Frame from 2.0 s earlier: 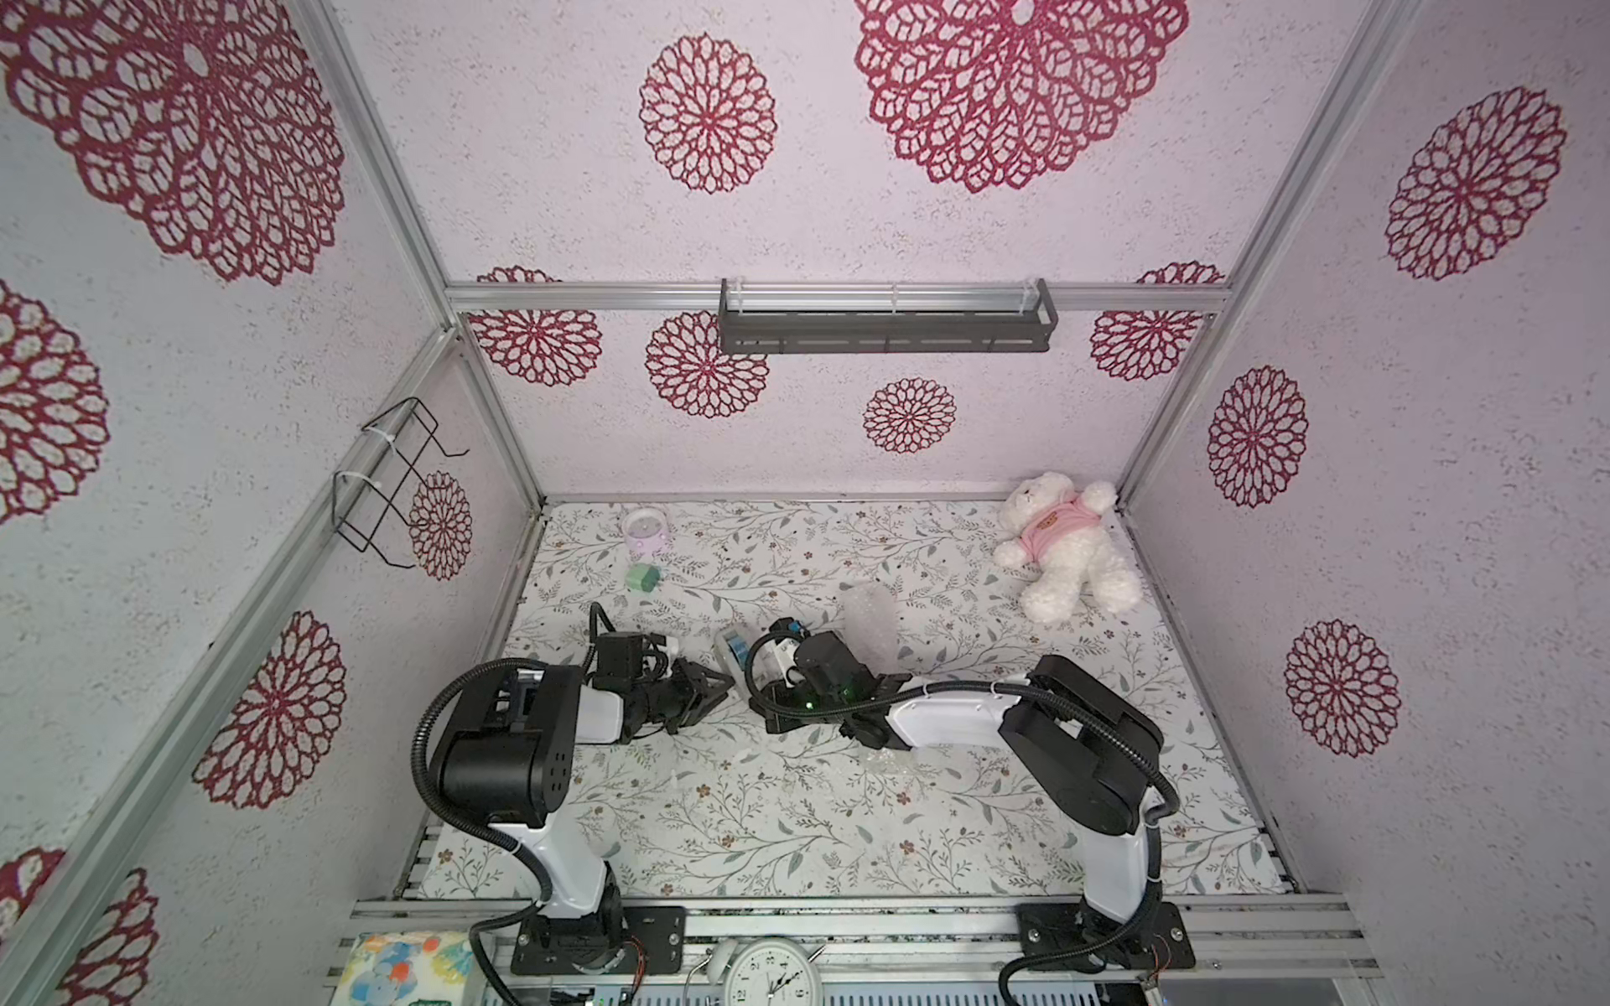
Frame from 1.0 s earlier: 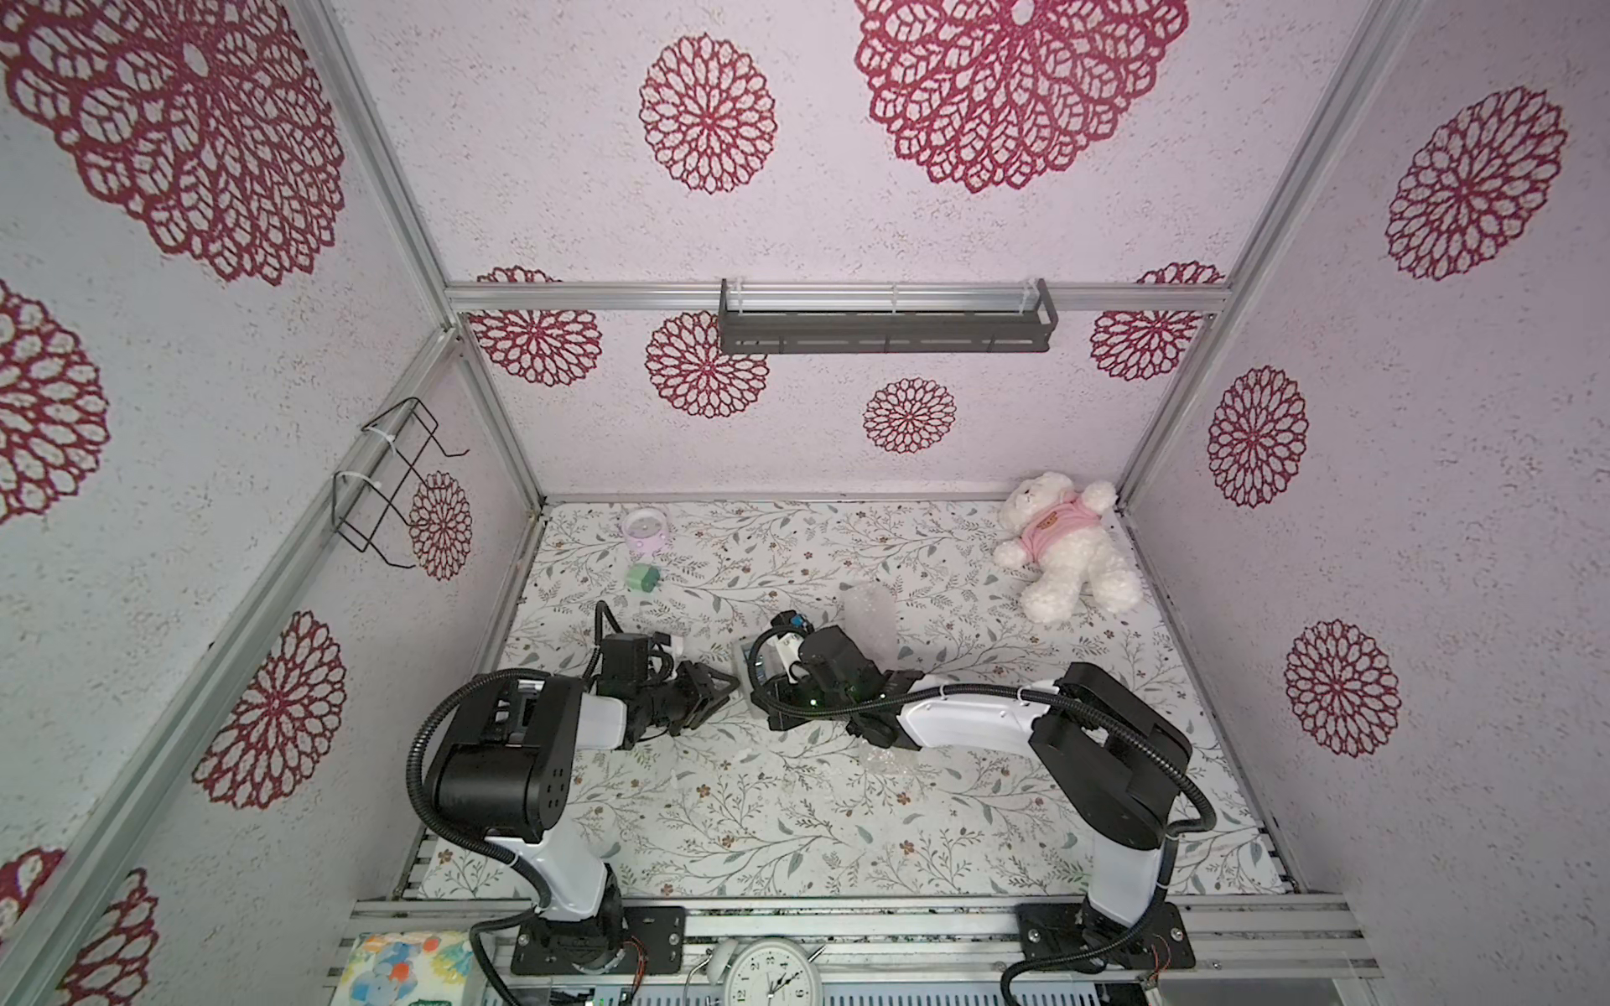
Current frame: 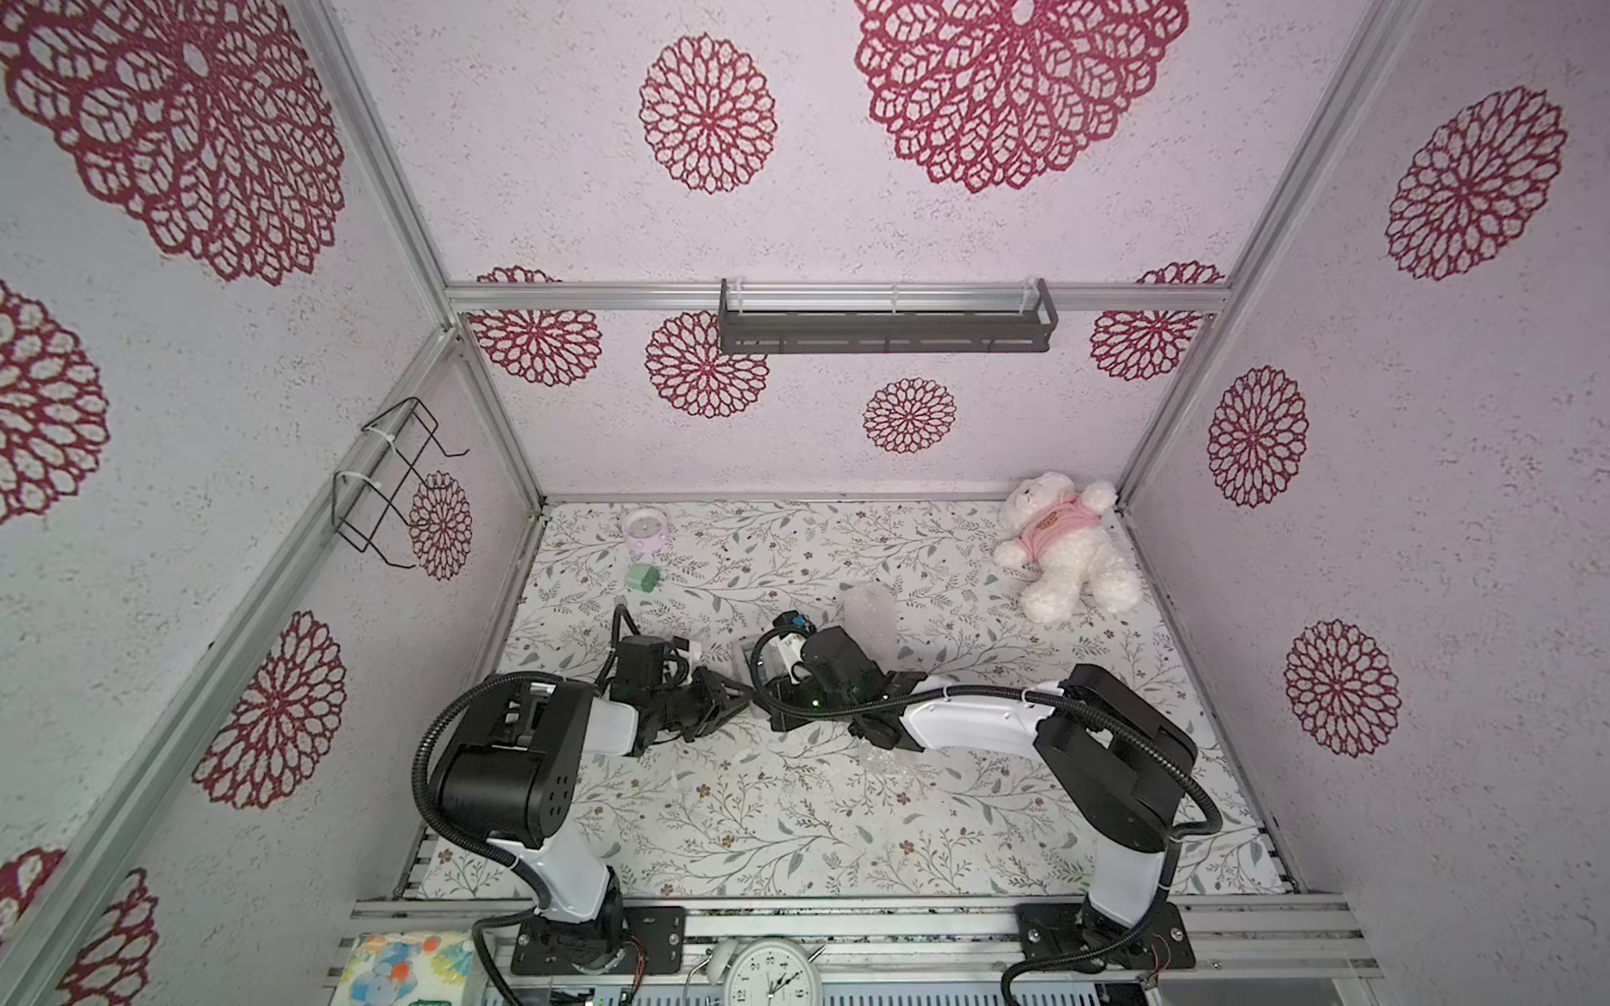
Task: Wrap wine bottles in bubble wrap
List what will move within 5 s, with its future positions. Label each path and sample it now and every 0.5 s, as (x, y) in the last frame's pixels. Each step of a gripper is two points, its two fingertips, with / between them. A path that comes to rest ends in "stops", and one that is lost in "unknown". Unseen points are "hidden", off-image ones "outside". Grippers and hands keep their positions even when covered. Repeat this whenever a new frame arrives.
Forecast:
robot's left gripper: (748, 702)/(754, 694) (749, 702)/(753, 696) (751, 701)/(753, 695) (752, 698)/(755, 694) (754, 698)/(755, 693) (753, 701)/(759, 688) (742, 701)/(750, 688) (762, 707)/(769, 695) (771, 719)/(776, 710) stops
robot's right gripper: (755, 696)/(757, 695) (771, 713)/(773, 712) (763, 724)/(764, 723) (771, 735)/(772, 735) (775, 740)/(777, 739) (783, 747)/(784, 746) (779, 749)/(780, 748) (779, 748)/(781, 747) (780, 746)/(782, 745) (786, 746)/(787, 744) (797, 753)/(798, 752)

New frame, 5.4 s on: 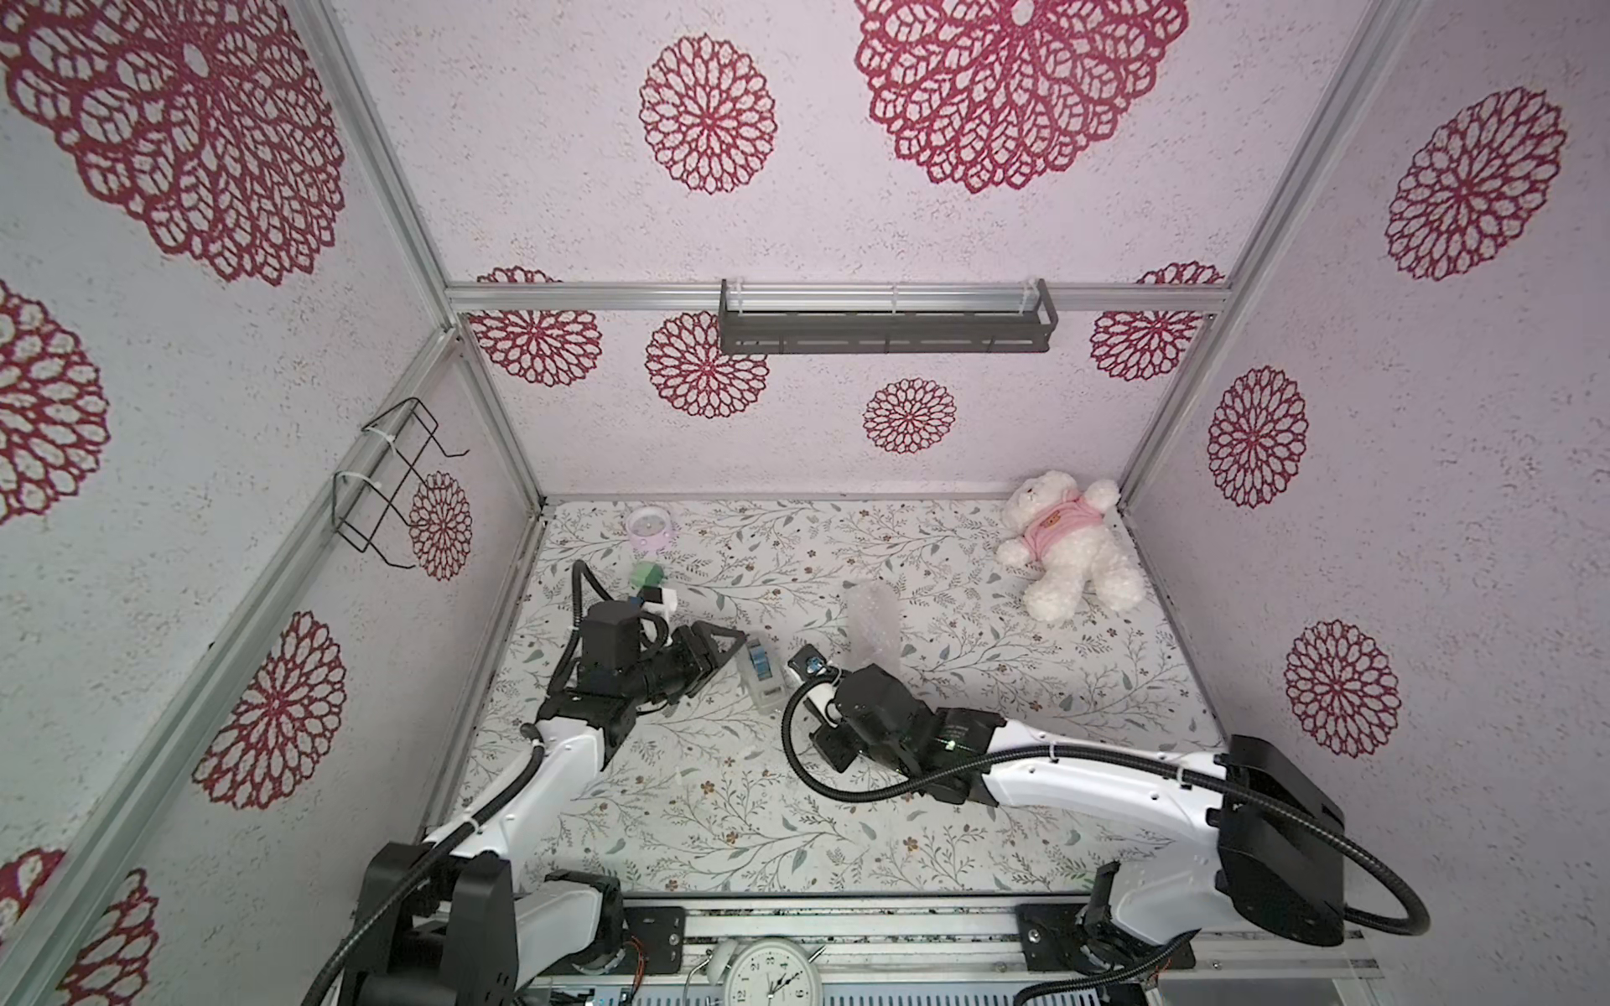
robot's left gripper: (730, 656)/(746, 638) (716, 671)/(734, 655) (722, 716)/(742, 699) (725, 717)/(744, 700) (725, 716)/(744, 700) (724, 714)/(743, 698) (724, 712)/(742, 697) (722, 711)/(740, 696) (721, 693)/(738, 674) (732, 608)/(751, 599) (760, 626)/(778, 614)
robot's right gripper: (808, 703)/(810, 702) (823, 672)/(825, 670) (796, 715)/(813, 712) (766, 738)/(793, 732) (771, 747)/(798, 739) (770, 756)/(796, 743) (785, 752)/(796, 745) (823, 742)/(825, 741) (828, 701)/(830, 700) (822, 652)/(824, 650) (821, 655)/(823, 653)

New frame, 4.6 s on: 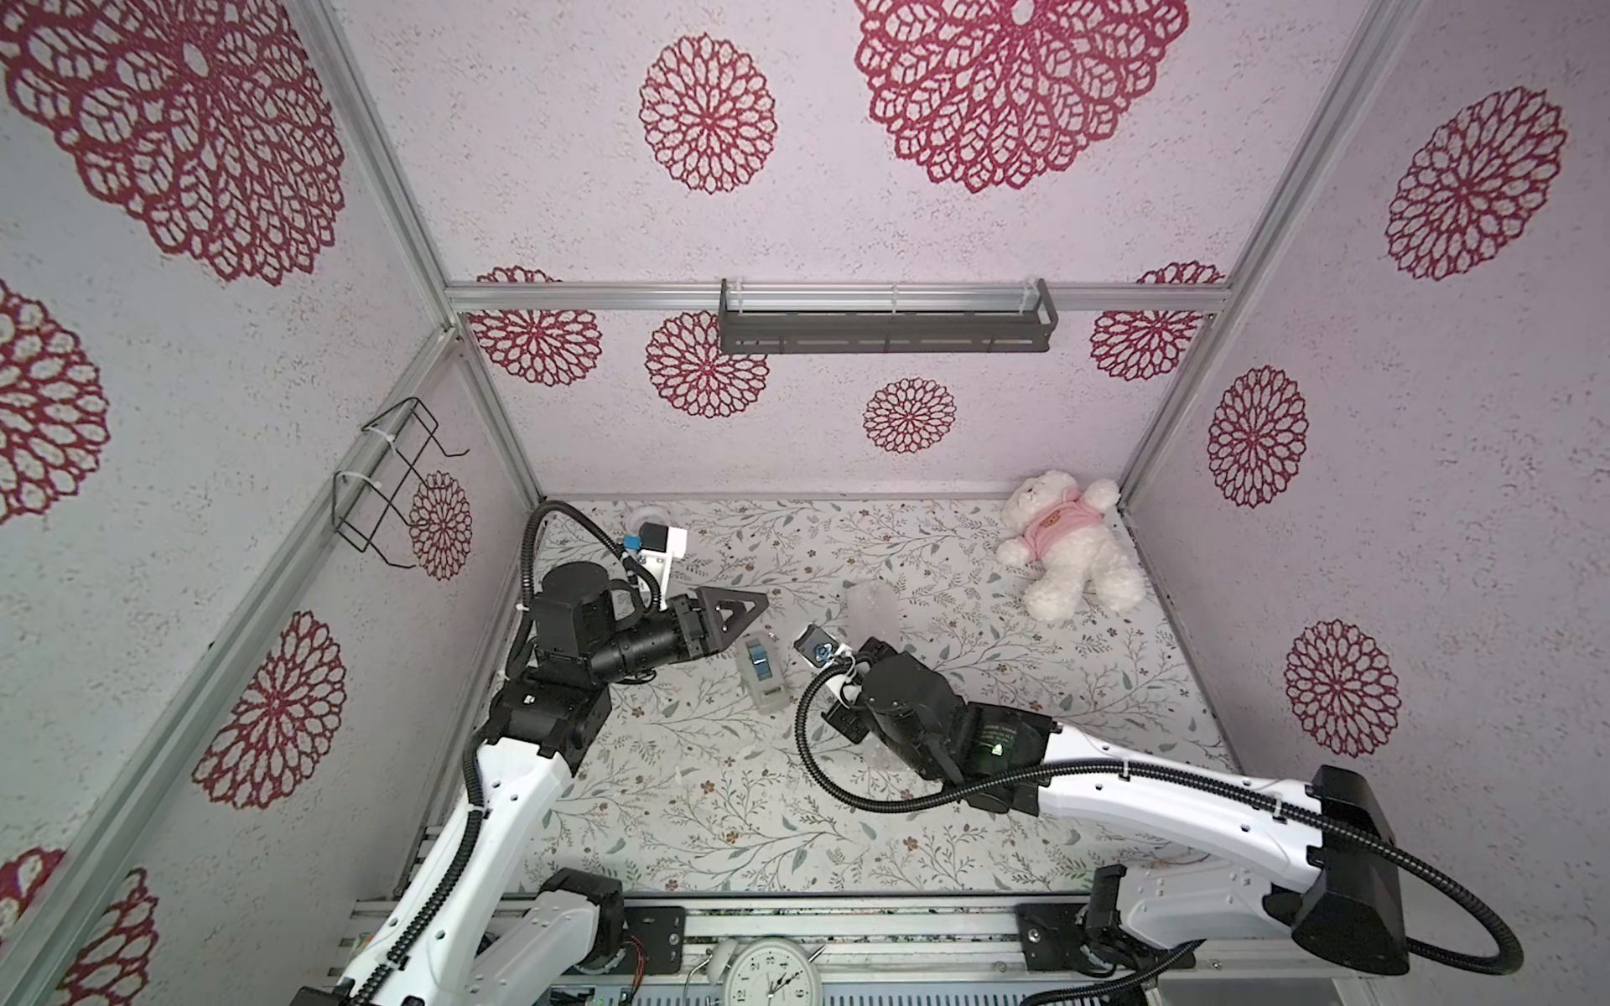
robot's left gripper: (744, 607)/(765, 600) (763, 627)/(780, 616) (776, 633)/(787, 625) (779, 634)/(780, 634) (759, 635)/(760, 635) (765, 630)/(766, 630) (769, 631)/(770, 631) (769, 631)/(770, 632) (760, 633)/(761, 633) (726, 647)/(727, 647) (732, 630)/(733, 629)
robot's right gripper: (822, 653)/(824, 651) (821, 656)/(823, 654) (819, 658)/(820, 656) (810, 672)/(832, 644) (884, 662)/(944, 633) (929, 685)/(981, 707) (892, 679)/(931, 707) (868, 669)/(906, 698) (859, 675)/(893, 697) (842, 696)/(872, 702) (853, 708)/(885, 696)

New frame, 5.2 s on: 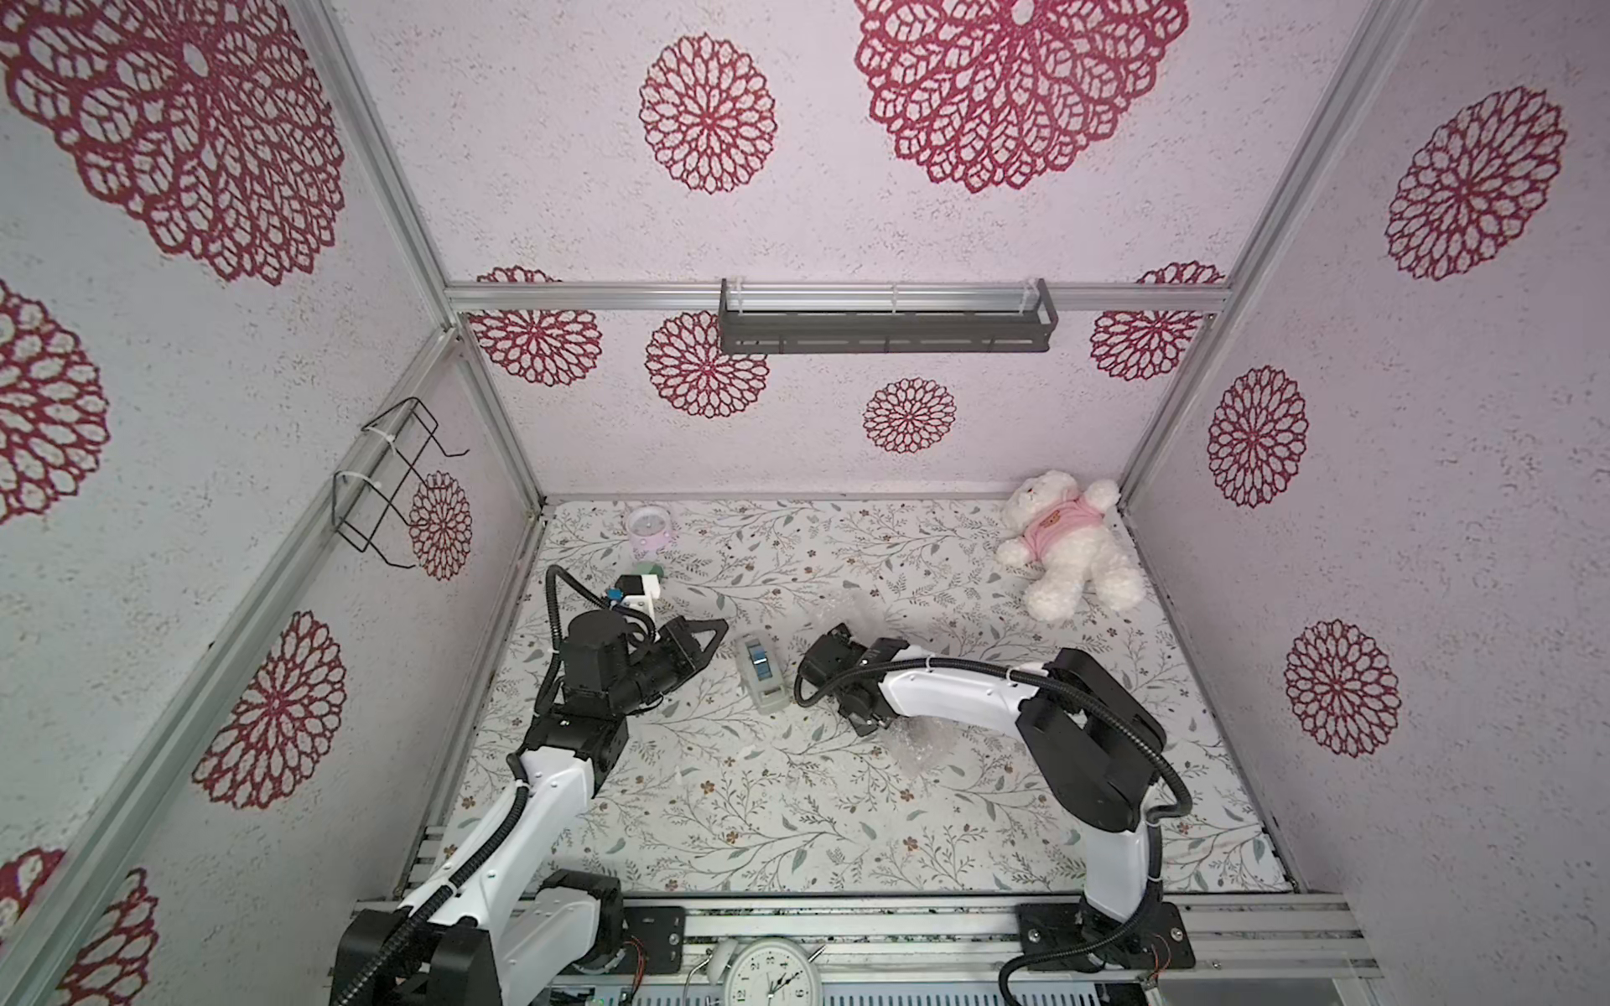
robot's left gripper: (726, 626)/(727, 625) (725, 632)/(726, 631) (725, 635)/(726, 635) (725, 636)/(726, 635) (743, 645)/(744, 645) (753, 638)/(754, 638) (790, 627)/(791, 626) (854, 620)/(855, 619) (879, 609)/(880, 608) (895, 640)/(897, 639) (883, 673)/(884, 672)
robot's right gripper: (875, 704)/(904, 686) (879, 708)/(909, 679) (858, 705)/(897, 673) (899, 633)/(942, 626) (963, 674)/(984, 683) (909, 668)/(928, 679) (895, 677)/(918, 688) (897, 692)/(916, 700) (896, 683)/(917, 688) (889, 693)/(907, 699) (892, 699)/(901, 703)

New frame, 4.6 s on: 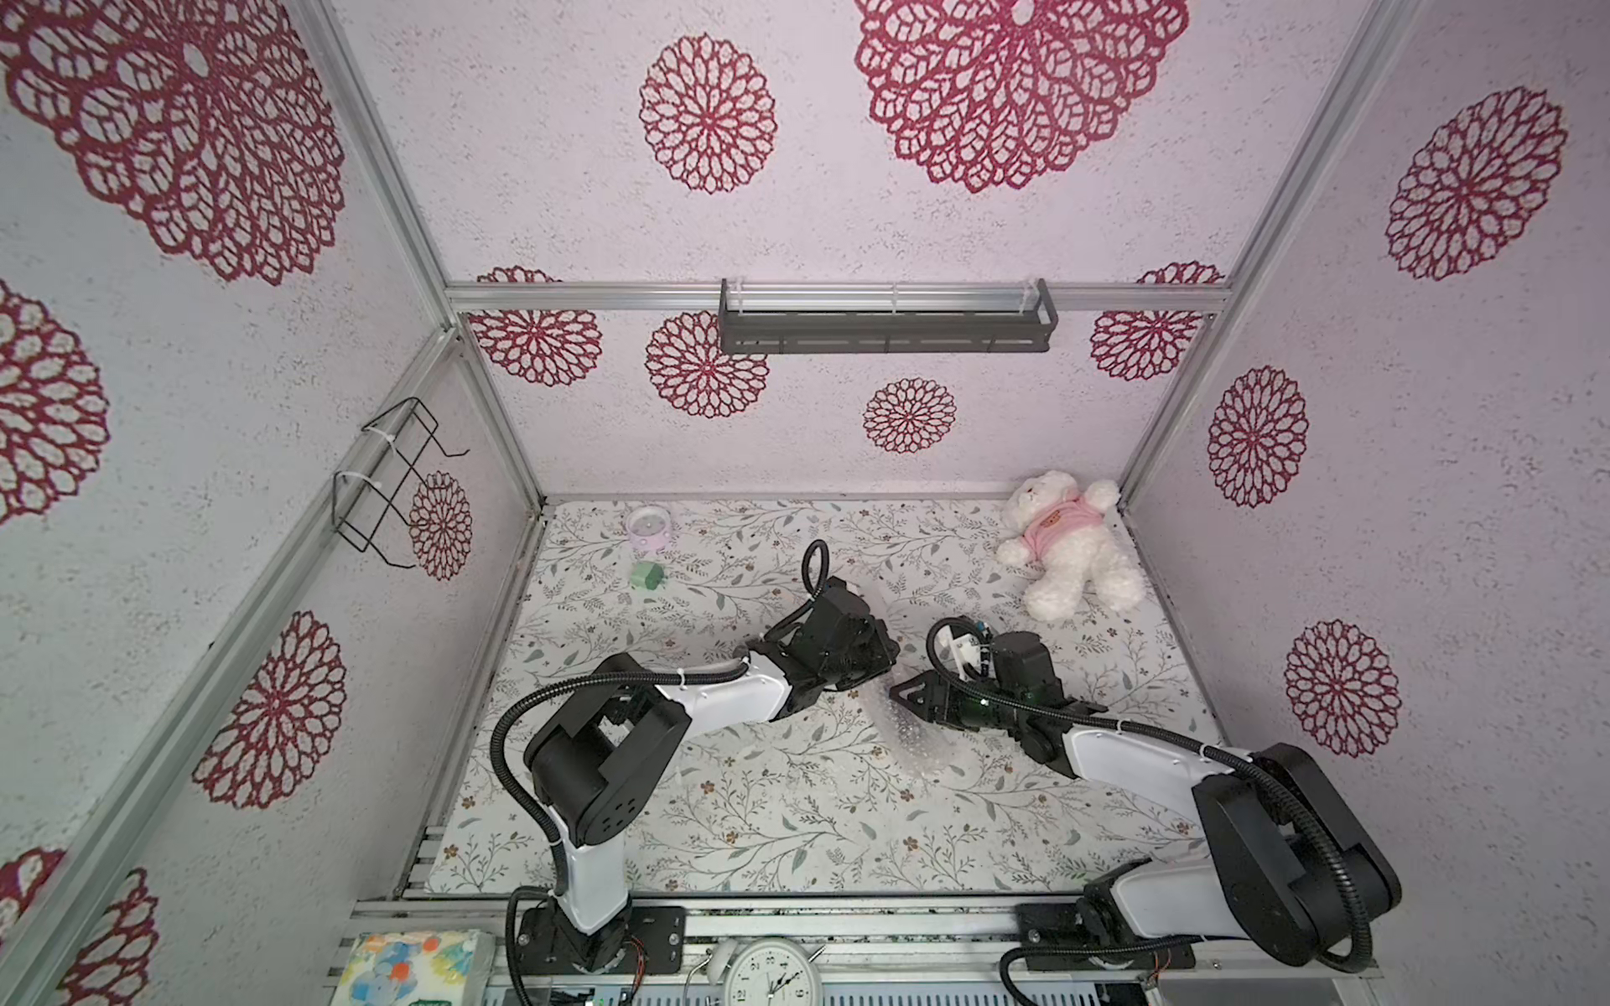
robot's left gripper: (896, 647)/(897, 647) (880, 674)/(881, 673) (873, 671)/(874, 671) (868, 671)/(869, 671) (872, 661)/(873, 660) (870, 660)/(871, 659) (860, 680)/(861, 679) (851, 686)/(866, 676) (844, 685)/(869, 671) (835, 671)/(849, 664) (873, 651)/(878, 650)

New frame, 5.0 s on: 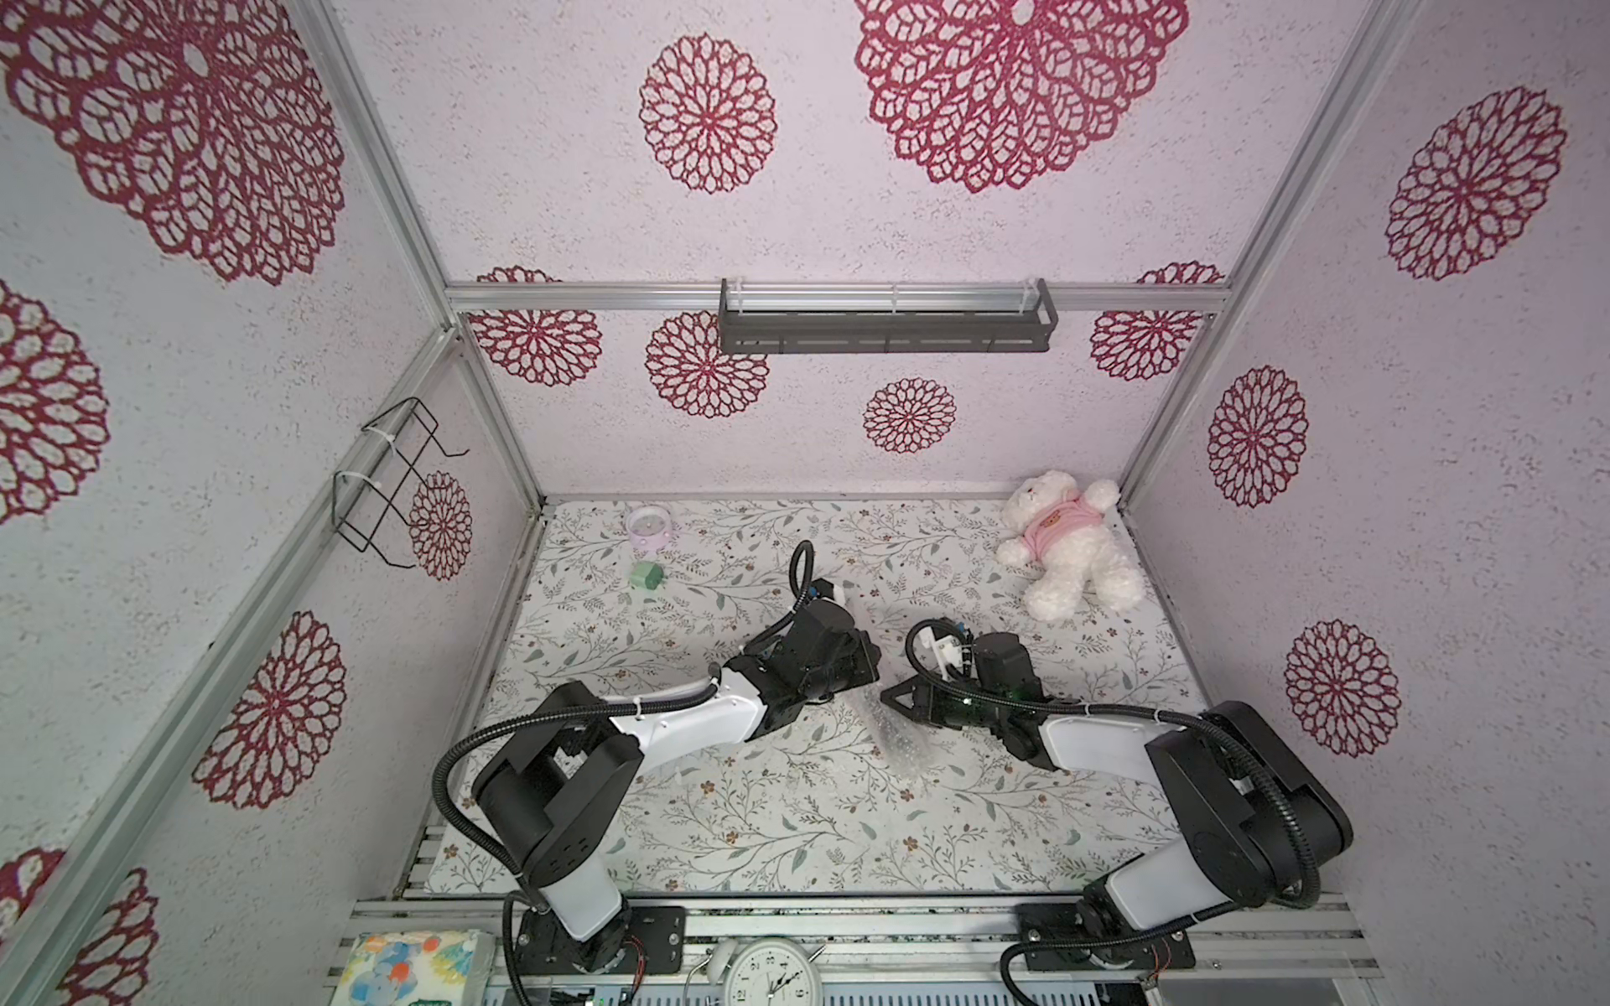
robot's left gripper: (873, 651)/(878, 650) (872, 672)/(877, 670) (870, 673)/(876, 671) (871, 675)/(877, 673) (867, 678)/(871, 677) (852, 686)/(865, 681) (842, 667)/(848, 664) (843, 690)/(845, 688) (848, 691)/(851, 689) (848, 690)/(851, 688) (831, 661)/(841, 655)
robot's right gripper: (883, 697)/(888, 699) (883, 697)/(888, 699) (915, 683)/(930, 689) (893, 677)/(902, 680) (874, 671)/(884, 674) (877, 674)/(884, 676) (876, 674)/(883, 676) (876, 675)/(883, 676) (891, 657)/(909, 660) (878, 678)/(886, 678) (873, 683)/(878, 683)

